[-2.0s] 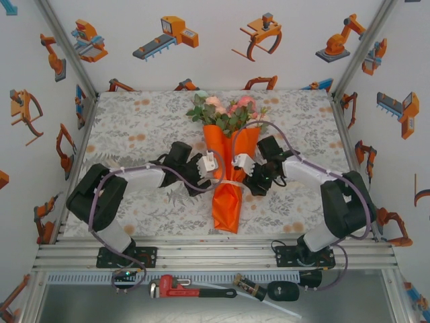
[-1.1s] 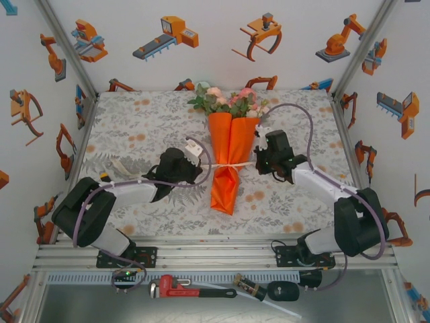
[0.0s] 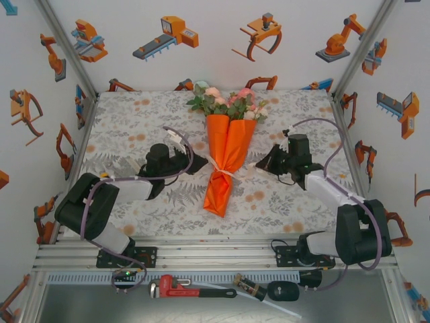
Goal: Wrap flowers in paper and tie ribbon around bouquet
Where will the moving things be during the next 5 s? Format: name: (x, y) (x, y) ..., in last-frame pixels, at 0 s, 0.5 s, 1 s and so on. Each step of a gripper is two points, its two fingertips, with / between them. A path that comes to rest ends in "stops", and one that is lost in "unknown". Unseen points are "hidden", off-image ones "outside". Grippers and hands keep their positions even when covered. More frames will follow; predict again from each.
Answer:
robot's left gripper: (204, 151)/(206, 152) (186, 151)/(194, 155) (200, 162)/(206, 165) (202, 149)/(202, 149) (207, 142)/(207, 142) (199, 137)/(206, 142) (198, 149)/(207, 157) (203, 144)/(208, 149) (203, 135)/(203, 135) stops
robot's right gripper: (263, 157)/(263, 157) (265, 154)/(265, 154) (264, 154)/(264, 154) (254, 149)/(266, 151) (209, 153)/(217, 144) (204, 144)/(204, 144) (205, 142)/(205, 142) (205, 141)/(205, 141) (205, 148)/(208, 144) (205, 149)/(211, 141) (198, 145)/(200, 139)

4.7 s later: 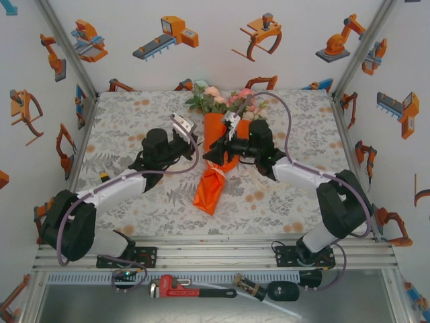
robot's left gripper: (203, 132)/(203, 132) (201, 135)/(201, 135) (200, 132)/(200, 132) (186, 136)/(191, 140) (197, 134)/(204, 142) (203, 135)/(203, 135) stops
robot's right gripper: (204, 146)/(210, 139) (197, 144)/(200, 139) (197, 140)/(197, 139) (206, 132)/(206, 132) (207, 133)/(207, 133) (207, 137)/(213, 129) (277, 149)/(287, 151) (267, 174)/(275, 169) (267, 190)/(272, 180) (265, 186)/(268, 177) (263, 182)/(263, 182)

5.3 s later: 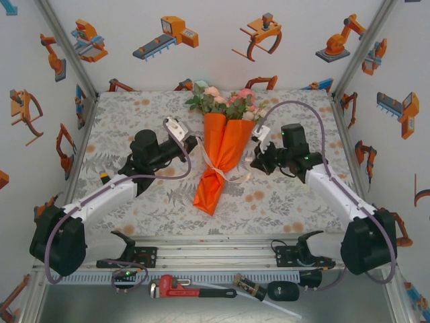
robot's left gripper: (201, 133)/(201, 133) (203, 135)/(203, 135) (204, 139)/(204, 139) (204, 139)/(204, 139) (204, 139)/(204, 139) (204, 140)/(204, 140) (204, 141)/(204, 141) (192, 131)/(198, 136) (184, 133)/(189, 135) (191, 146)/(197, 147) (196, 147)/(196, 147)
robot's right gripper: (248, 157)/(248, 157) (218, 147)/(218, 147) (195, 139)/(197, 138) (194, 140)/(201, 136) (215, 136)/(222, 130) (202, 142)/(206, 133) (202, 135)/(202, 135) (207, 133)/(207, 133) (209, 137)/(209, 137) stops

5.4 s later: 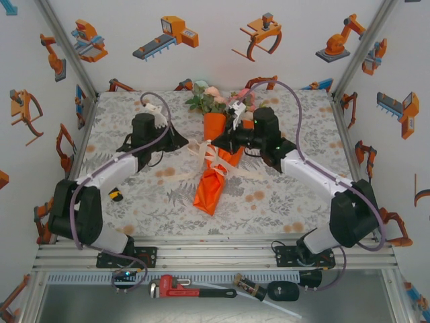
cream ribbon: (212, 162) (215, 163) (218, 164) (218, 164) (218, 165) (217, 168) (216, 170) stops
robot's left gripper: (183, 131)/(183, 131) (199, 150)/(199, 150) (229, 168)/(232, 169) (220, 162)/(233, 166) (212, 162)/(228, 167) (196, 166)/(214, 172) (181, 137)/(191, 131) (192, 146)/(197, 136) (195, 142)/(195, 142) (195, 144)/(197, 142) (219, 152)/(224, 155)
robot's right gripper: (213, 133)/(213, 133) (216, 129)/(216, 129) (219, 130)/(219, 130) (218, 130)/(218, 130) (219, 130)/(219, 130) (220, 130)/(220, 130) (213, 143)/(213, 143) (209, 143)/(209, 143) (204, 146)/(209, 140) (218, 162)/(222, 160) (259, 148)/(268, 149)

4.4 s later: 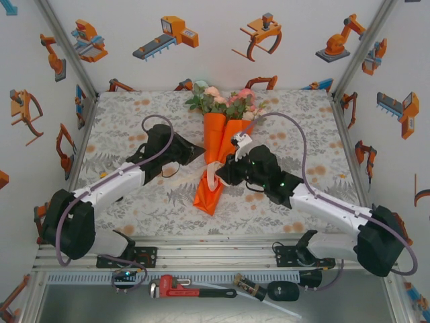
cream ribbon: (215, 172) (215, 172) (215, 172) (215, 172) (214, 172) (213, 172) (212, 170) (212, 167) (211, 164) stops
robot's left gripper: (195, 143)/(196, 142) (214, 152)/(219, 155) (221, 147)/(227, 154) (213, 142)/(220, 149) (216, 146)/(223, 158) (222, 146)/(228, 157) (225, 146)/(225, 146) (214, 141)/(214, 141) (205, 139)/(205, 139) (184, 146)/(189, 146) (179, 132)/(190, 131)
robot's right gripper: (217, 162)/(221, 160) (256, 147)/(265, 148) (245, 165)/(253, 165) (239, 170)/(244, 169) (234, 154)/(234, 154) (226, 154)/(226, 154) (229, 150)/(237, 147) (216, 173)/(225, 171) (218, 170)/(218, 170) (223, 161)/(223, 161) (220, 163)/(220, 163)

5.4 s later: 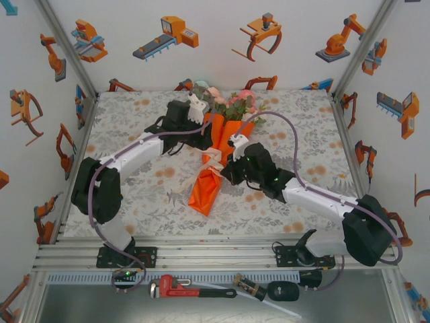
robot's left gripper: (202, 128)/(213, 133) (194, 143)/(194, 143) (173, 143)/(174, 143) (159, 141)/(173, 142) (198, 152)/(205, 164) (211, 162)/(211, 162) (211, 157)/(211, 157) (209, 154)/(209, 154) (213, 155)/(213, 155) (213, 157)/(213, 157) (205, 151)/(210, 157)
robot's right gripper: (222, 163)/(222, 163) (221, 164)/(221, 164) (215, 169)/(215, 169) (209, 160)/(209, 160) (209, 160)/(209, 160) (206, 160)/(207, 159) (224, 157)/(229, 154) (217, 161)/(223, 159) (219, 153)/(219, 153) stops

